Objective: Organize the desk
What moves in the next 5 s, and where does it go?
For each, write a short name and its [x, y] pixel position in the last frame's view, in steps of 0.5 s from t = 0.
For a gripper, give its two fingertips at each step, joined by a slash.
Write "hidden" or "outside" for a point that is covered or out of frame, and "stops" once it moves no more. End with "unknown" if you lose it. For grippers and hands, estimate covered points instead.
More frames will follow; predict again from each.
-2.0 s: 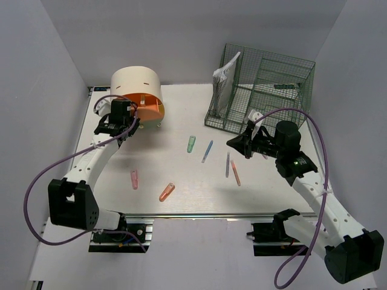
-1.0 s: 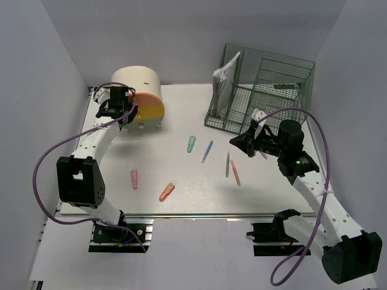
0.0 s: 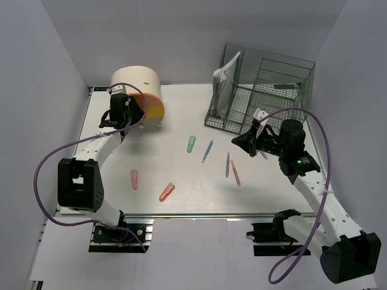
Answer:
pink correction tape: [134, 179] [134, 179] [134, 179] [134, 179] [134, 179] [134, 179] [134, 179] [134, 179] [135, 174] [144, 140] [141, 114]
robot's left gripper: [135, 115]/[143, 112] [137, 115]/[141, 114] [136, 124]/[139, 123] [130, 132]/[143, 126] [132, 140]/[132, 140] [128, 177]/[138, 169] [128, 182]/[138, 174] [130, 182]/[137, 176] [132, 179]/[137, 175] [143, 143]/[146, 139] [140, 114]/[141, 109]

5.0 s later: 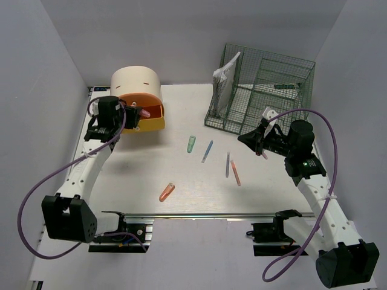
robot's left gripper: [140, 114]/[141, 108] [136, 114]/[137, 102] [138, 109]/[139, 108] [153, 141]/[163, 139] [149, 152]/[160, 154] [145, 148]/[158, 151] [143, 146]/[156, 149] [141, 145]/[154, 148] [139, 143]/[152, 147] [136, 143]/[150, 146] [128, 140]/[143, 143]
robot's right gripper: [238, 137]/[238, 137] [238, 137]/[238, 137] [231, 164]/[231, 153] [220, 190]/[214, 174] [200, 147]/[196, 137] [200, 145]/[193, 137] [196, 145]/[189, 139] [196, 145]/[188, 141] [198, 147]/[191, 144] [192, 152]/[189, 149] [176, 124]/[177, 119]

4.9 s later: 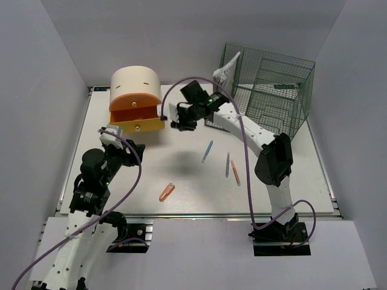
green correction tape: hidden [153, 98] [149, 106] [152, 115] [154, 118] [154, 118] [154, 118] [154, 118] [154, 118] hidden [154, 118]
orange correction tape: [167, 192] [167, 192] [167, 192] [167, 192] [167, 192] [167, 192] [167, 192] [168, 193] [175, 169] [165, 132] [150, 116]
robot's left gripper: [129, 141]/[144, 144] [124, 140]/[139, 142] [124, 140]/[140, 143] [136, 140]/[147, 143] [157, 159]/[162, 159] [165, 179]/[178, 181] [165, 185]/[176, 189] [168, 187]/[174, 189] [174, 157]/[180, 157] [153, 122]/[156, 118] [140, 116]/[140, 110]
robot's right gripper: [179, 131]/[179, 126] [153, 102]/[154, 96] [149, 111]/[150, 106] [152, 106]/[153, 103] [204, 145]/[207, 137] [217, 163]/[219, 152] [222, 157]/[225, 146] [225, 155]/[228, 144] [227, 154]/[230, 143] stops

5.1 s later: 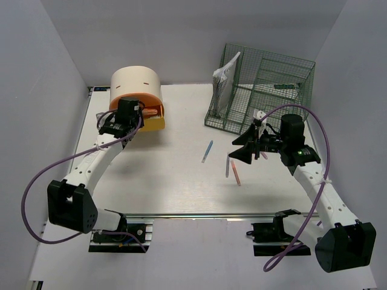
orange correction tape: [147, 112] [141, 108] hidden hidden hidden hidden hidden hidden hidden hidden hidden
robot's left gripper: [140, 115]/[139, 109] [135, 111]/[132, 100] [140, 100]/[140, 100] [161, 131]/[164, 131] [142, 131]/[153, 131] [119, 130]/[119, 130] [114, 132]/[114, 132] [111, 132]/[111, 132] [111, 132]/[111, 132] [111, 134]/[111, 134] [129, 136]/[129, 136]
robot's right gripper: [228, 154]/[231, 143] [228, 154]/[231, 143] [230, 153]/[231, 146] [227, 158]/[227, 157] [190, 143]/[190, 143] [156, 130]/[156, 130] [151, 124]/[151, 124] [149, 117]/[149, 117] [148, 111]/[148, 111] [149, 117]/[149, 117] [164, 117]/[164, 117]

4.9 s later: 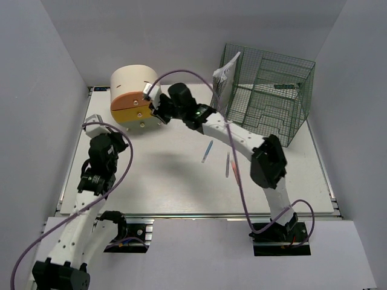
robot's left gripper: [120, 133]/[120, 133] [136, 135]/[136, 135] [130, 125]/[130, 125] [128, 120]/[128, 120] [126, 123]/[128, 116] [130, 125]/[130, 125] [141, 133]/[141, 131] [140, 129]/[143, 125] stops
robot's right gripper: [152, 114]/[152, 114] [202, 151]/[202, 151] [217, 155]/[217, 155] [219, 153]/[219, 153] stops

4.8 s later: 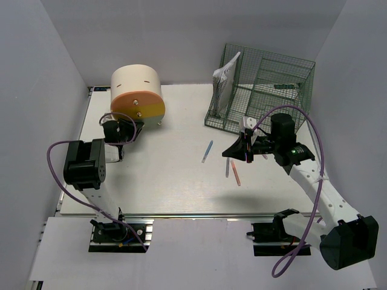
cream round drawer organizer: [137, 97] [137, 97] [137, 97] [137, 102] [137, 105] stops
robot's left gripper: [141, 128]/[143, 123] [141, 127]/[143, 123] [142, 126]/[143, 123] [141, 136]/[142, 133] [140, 142]/[141, 138] [136, 143]/[140, 134] [143, 132]/[143, 132] [146, 133]/[148, 133] stops
robot's right gripper: [222, 154]/[222, 154] [222, 154]/[222, 154] [222, 154]/[222, 154] [222, 154]/[222, 154] [222, 154]/[222, 154] [222, 160]/[222, 149] [230, 142]/[230, 142] [251, 151]/[257, 146] [256, 154]/[261, 150] [260, 154]/[265, 150] [256, 153]/[259, 151]

